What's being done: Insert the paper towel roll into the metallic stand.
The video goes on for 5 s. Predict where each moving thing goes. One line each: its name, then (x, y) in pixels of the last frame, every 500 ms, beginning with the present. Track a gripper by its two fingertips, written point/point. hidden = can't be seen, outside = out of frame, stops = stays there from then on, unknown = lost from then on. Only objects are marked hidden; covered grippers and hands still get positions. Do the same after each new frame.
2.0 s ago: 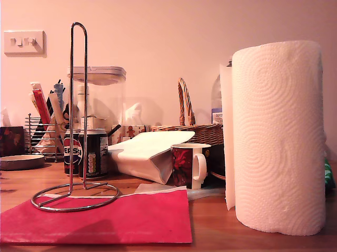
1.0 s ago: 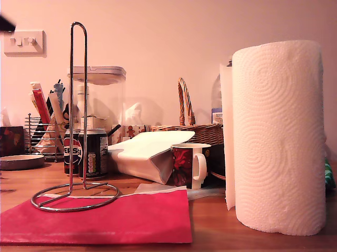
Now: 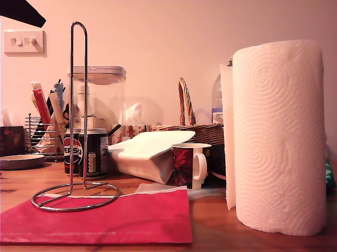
white paper towel roll: (279, 138) (279, 138) (279, 138) (279, 137) (282, 137) (287, 135) (287, 135) (287, 135) (286, 135) (286, 135) (275, 122)
left gripper: (43, 25)/(45, 22) (43, 25)/(45, 22) (40, 29)/(42, 25) (39, 30)/(41, 26) (41, 36)/(43, 32) (54, 54)/(57, 51) (57, 71)/(59, 67) (56, 94)/(58, 91) (55, 126)/(58, 123) (63, 156)/(70, 152) (72, 176)/(80, 170)
right gripper: outside (303, 14)/(336, 12) (274, 54)/(315, 57) (281, 60)/(317, 63) (291, 72)/(311, 74) (298, 75)/(311, 76) stops

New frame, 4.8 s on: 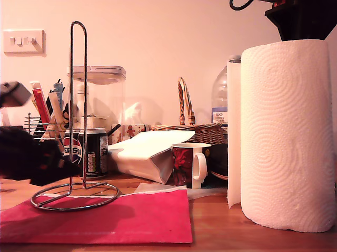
white paper towel roll: (286, 135) (257, 101) (228, 67) (195, 41) (157, 28) (119, 16) (116, 17) (121, 21) (121, 21) (124, 22) (127, 25)
metal paper towel stand: (77, 126) (78, 126) (80, 126) (83, 126) (88, 127) (93, 127) (98, 128) (102, 128) (103, 128) (109, 128) (115, 129)
red plastic mailer bag: (100, 218) (102, 218) (104, 217) (108, 218) (116, 220) (123, 221) (129, 221) (134, 221) (135, 221) (151, 221) (164, 220)
left gripper: (72, 175)/(81, 169) (73, 177)/(80, 172) (75, 179)/(80, 175) (79, 181)/(82, 178) (85, 182)/(88, 179) (91, 183)/(94, 180) (96, 184)/(98, 180) (101, 184)/(103, 181) (101, 185)/(103, 181) (108, 188)/(111, 185) (116, 191)/(118, 187)

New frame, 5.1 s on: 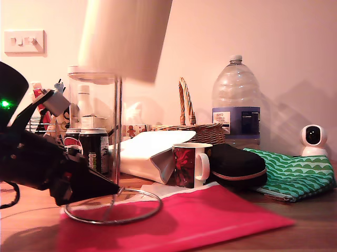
white paper towel roll: (127, 26) (133, 33) (128, 40) (126, 45) (124, 45) (121, 45) (119, 44) (117, 44) (117, 44) (116, 45) (112, 50)
metal paper towel stand: (116, 129) (130, 132) (130, 131) (130, 131) (127, 131) (122, 131) (117, 131) (113, 131) stops
red plastic mailer bag: (166, 220) (182, 219) (182, 219) (182, 219) (181, 219) (180, 220) (179, 221) stops
left gripper: (117, 191)/(120, 187) (134, 197)/(136, 193) (134, 197)/(136, 193) (134, 197)/(136, 193) (131, 202)/(132, 198) (125, 204)/(127, 200) (119, 205)/(122, 201) (113, 199)/(116, 195) (104, 187)/(108, 182) (87, 169)/(92, 164) (45, 98)/(58, 92)

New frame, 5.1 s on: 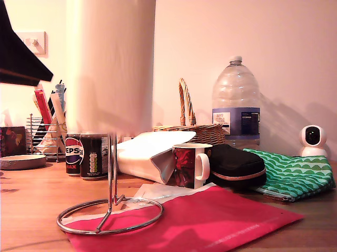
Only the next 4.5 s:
white paper towel roll: (111, 50) (130, 81) (139, 107) (142, 130) stops
metal paper towel stand: (112, 132) (128, 132) (132, 132) (134, 133) stops
left gripper: (37, 84)/(52, 78) (36, 85)/(51, 79) (36, 85)/(51, 79) (36, 84)/(51, 79) (39, 80)/(51, 75) (45, 71)/(52, 66) (50, 62)/(53, 56) (52, 50)/(54, 45) (49, 49)/(51, 44) (31, 66)/(33, 62)
right gripper: outside (141, 22)/(153, 25) (146, 31)/(160, 33) (148, 32)/(164, 34) (153, 27)/(167, 33) outside outside outside outside outside

